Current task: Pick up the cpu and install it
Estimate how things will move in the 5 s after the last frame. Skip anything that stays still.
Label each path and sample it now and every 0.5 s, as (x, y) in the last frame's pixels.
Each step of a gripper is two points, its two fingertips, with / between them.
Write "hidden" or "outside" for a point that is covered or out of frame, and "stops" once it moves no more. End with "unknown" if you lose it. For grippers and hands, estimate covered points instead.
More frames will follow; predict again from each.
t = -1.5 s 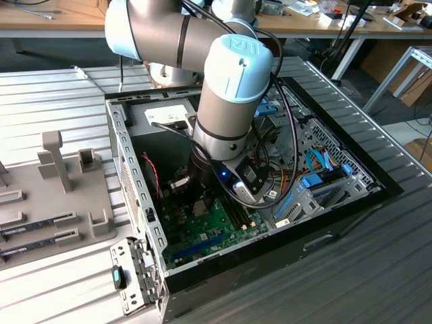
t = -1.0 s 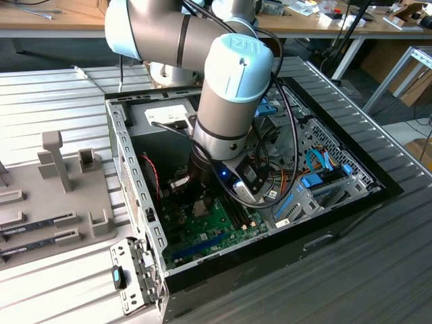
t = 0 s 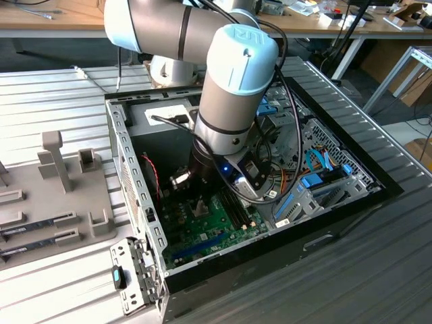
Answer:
gripper: (208, 202)/(193, 207) (206, 202)/(203, 203) (215, 199)/(215, 199) (220, 195)/(220, 195) (222, 194)/(221, 194) (222, 194)/(222, 194) (222, 191)/(221, 192) (221, 191)/(221, 191) (221, 190)/(221, 190) (221, 190)/(221, 190) (218, 184)/(218, 184)

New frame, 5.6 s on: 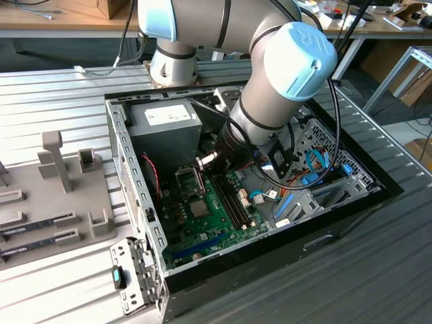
gripper: (215, 177)/(215, 177) (213, 178)/(213, 178) (211, 179)/(211, 179) (209, 174)/(209, 174) (210, 172)/(210, 172) (212, 171)/(212, 171) (210, 170)/(210, 170) (207, 166)/(207, 166) (205, 165)/(204, 165) stops

